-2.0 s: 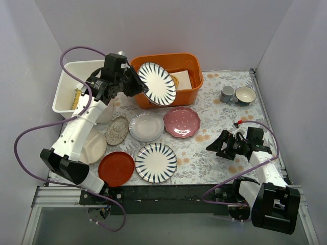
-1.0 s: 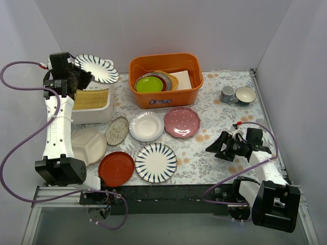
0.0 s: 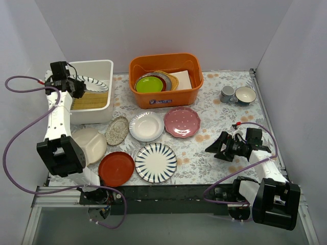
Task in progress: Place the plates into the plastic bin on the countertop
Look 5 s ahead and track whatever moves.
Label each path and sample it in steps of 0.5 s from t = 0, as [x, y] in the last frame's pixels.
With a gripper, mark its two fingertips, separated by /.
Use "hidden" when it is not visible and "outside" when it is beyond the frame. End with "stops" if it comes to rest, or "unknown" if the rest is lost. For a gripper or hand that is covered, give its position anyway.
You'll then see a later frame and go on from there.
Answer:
blue-striped white plate: [88, 84] [91, 90] [92, 94] [92, 96] [93, 101] stops
robot's left gripper: [83, 91]/[84, 88] [86, 96]/[87, 94] [89, 99]/[89, 98] [90, 105]/[91, 102] [91, 113]/[95, 104] [88, 108]/[94, 95] [89, 92]/[96, 75] [101, 93]/[111, 77] [118, 116]/[132, 103] [132, 132]/[148, 122] [136, 139]/[152, 129]
robot's right gripper: [206, 149]/[214, 155] [206, 150]/[214, 155] [205, 150]/[213, 156] [205, 150]/[213, 156] [205, 150]/[213, 156] [205, 151]/[213, 156] [204, 151]/[212, 156] [202, 153]/[211, 158] [194, 150]/[205, 154] [184, 151]/[195, 153] [178, 154]/[189, 154]

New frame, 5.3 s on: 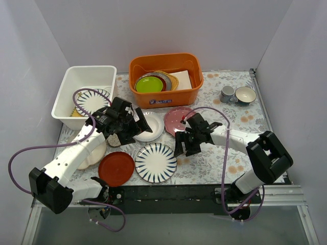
blue-striped white plate: [156, 163] [156, 163] [155, 164] [156, 163] [161, 161] [166, 155] [168, 154] [169, 150] [167, 147] [165, 145] [167, 144]
robot's left gripper: [135, 141]/[152, 131] [134, 141]/[150, 131] [134, 142]/[150, 132] [135, 147]/[151, 137] [134, 154]/[150, 145] [135, 157]/[150, 148] [139, 157]/[153, 149] [144, 158]/[158, 151] [146, 160]/[158, 152] [149, 155]/[157, 149] [154, 149]/[156, 147]
robot's right gripper: [174, 156]/[185, 155] [171, 157]/[176, 156] [173, 157]/[173, 157] [175, 156]/[175, 156] [180, 154]/[180, 154] [185, 149]/[185, 149] [186, 147]/[186, 147] [188, 145]/[188, 145] [185, 142]/[185, 142] [183, 140]/[183, 140] [186, 140]/[186, 140]

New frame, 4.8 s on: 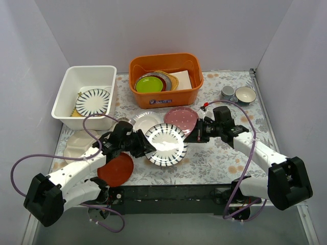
blue-striped white plate: [166, 145] [169, 144] [168, 144] [166, 144] [162, 139] [163, 128] [160, 107] [151, 81] [128, 62] [102, 60] [92, 77]
robot's left gripper: [151, 152]/[155, 149] [155, 148]/[156, 147] [155, 148]/[156, 147] [153, 147]/[155, 146] [150, 143]/[152, 142] [150, 132]/[152, 131] [147, 112]/[148, 111] [141, 86]/[143, 85] [117, 70]/[118, 68] [94, 68]/[95, 66] [86, 90]/[87, 88]
robot's right gripper: [184, 140]/[184, 140] [187, 143]/[187, 143] [181, 142]/[187, 144] [180, 142]/[187, 144] [180, 141]/[187, 143] [181, 142]/[188, 144] [182, 144]/[189, 146] [182, 145]/[190, 147] [183, 146]/[191, 149] [183, 148]/[191, 151] [184, 150]/[192, 153]

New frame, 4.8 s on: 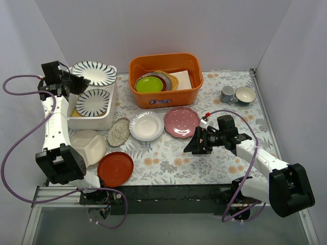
blue-striped white plate: [94, 73] [88, 83] [90, 90] [91, 95] [91, 97] [92, 99] [92, 101] stops
robot's left gripper: [88, 82]/[89, 80] [83, 92]/[84, 90] [85, 97]/[86, 95] [88, 104]/[88, 102] [89, 106]/[90, 103] [91, 110]/[94, 100] [91, 115]/[95, 102] [90, 116]/[96, 100] [86, 114]/[93, 98] [86, 102]/[92, 85] [98, 94]/[106, 78]
robot's right gripper: [184, 150]/[191, 152] [185, 153]/[192, 155] [185, 154]/[193, 157] [185, 155]/[193, 157] [185, 155]/[193, 157] [185, 155]/[193, 157] [185, 155]/[193, 158] stops

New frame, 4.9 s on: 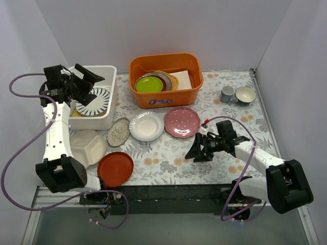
pink polka-dot plate: [182, 122] [182, 122] [182, 122] [182, 122] [182, 122] [182, 122] [182, 122] [181, 121] [185, 124] [192, 127] [194, 128]
robot's left gripper: [96, 95]/[104, 78] [124, 101]/[135, 88] [144, 113]/[159, 104] [152, 120]/[169, 113] [157, 124]/[174, 117] [157, 127]/[174, 120] [156, 128]/[173, 121] [155, 130]/[173, 123] [155, 130]/[173, 123] [155, 132]/[172, 125] [158, 132]/[175, 125]
robot's right gripper: [185, 157]/[193, 160] [186, 156]/[195, 159] [192, 145]/[202, 150] [196, 143]/[205, 150] [199, 130]/[206, 137] [200, 126]/[205, 130] [196, 124]/[200, 126] [198, 127]/[198, 127] [199, 128]/[199, 128] [207, 133]/[207, 133] [214, 132]/[214, 132]

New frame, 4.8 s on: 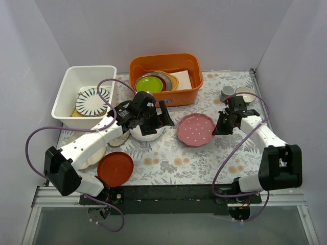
pink polka-dot plate: [196, 130] [191, 125] [187, 120] [187, 119] [182, 125] [177, 129] [169, 115] [152, 94] [133, 82] [116, 74] [92, 75]
robot's left gripper: [157, 132]/[173, 124] [161, 132]/[178, 125] [164, 131]/[179, 124] [174, 126]/[176, 124] [168, 134]/[171, 133] [166, 135]/[169, 133] [163, 120]/[167, 119] [137, 98]/[140, 96] [126, 93]/[129, 90] [109, 84]/[111, 81] [89, 85]/[90, 82]
robot's right gripper: [213, 133]/[213, 133] [211, 131]/[211, 131] [204, 125]/[204, 125] [203, 125]/[203, 125] [197, 120]/[206, 124] [198, 123]/[207, 127] [199, 131]/[210, 135] [200, 139]/[211, 143] [200, 140]/[211, 144] [201, 143]/[211, 147] [201, 147]/[212, 151]

